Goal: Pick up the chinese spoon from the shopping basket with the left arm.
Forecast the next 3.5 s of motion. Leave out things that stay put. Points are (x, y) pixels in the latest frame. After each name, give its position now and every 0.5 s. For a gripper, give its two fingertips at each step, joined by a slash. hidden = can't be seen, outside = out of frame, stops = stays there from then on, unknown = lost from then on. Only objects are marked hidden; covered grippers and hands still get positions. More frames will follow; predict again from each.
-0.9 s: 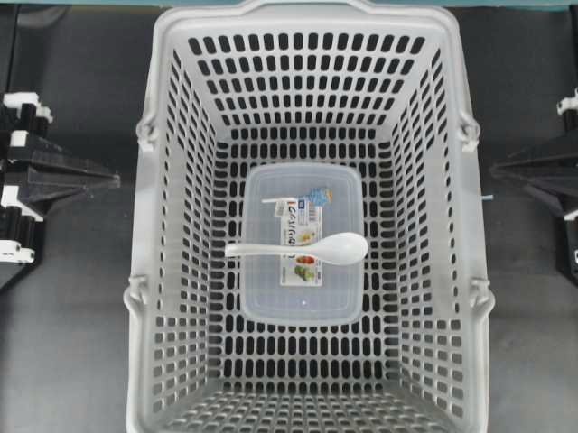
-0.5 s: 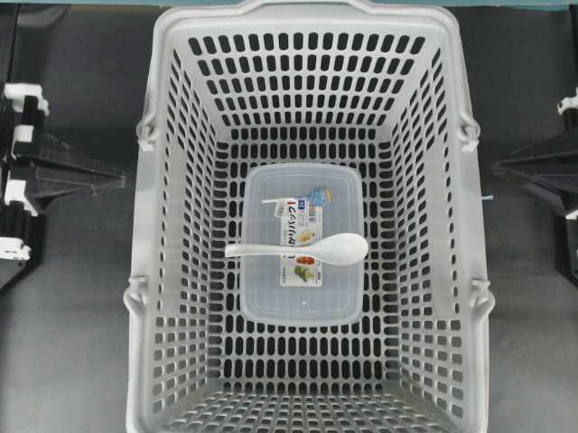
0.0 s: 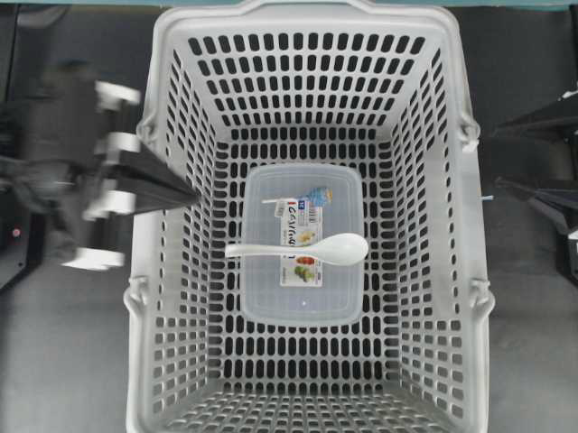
white chinese spoon: (300, 249) (300, 249) (300, 249) (302, 239) (305, 223) (309, 207) stops
robot's left gripper: (212, 195)/(211, 201) (296, 206)/(291, 262) (309, 233)/(301, 289) (298, 254)/(296, 267) (304, 212)/(303, 227) (317, 197)/(316, 215) stops

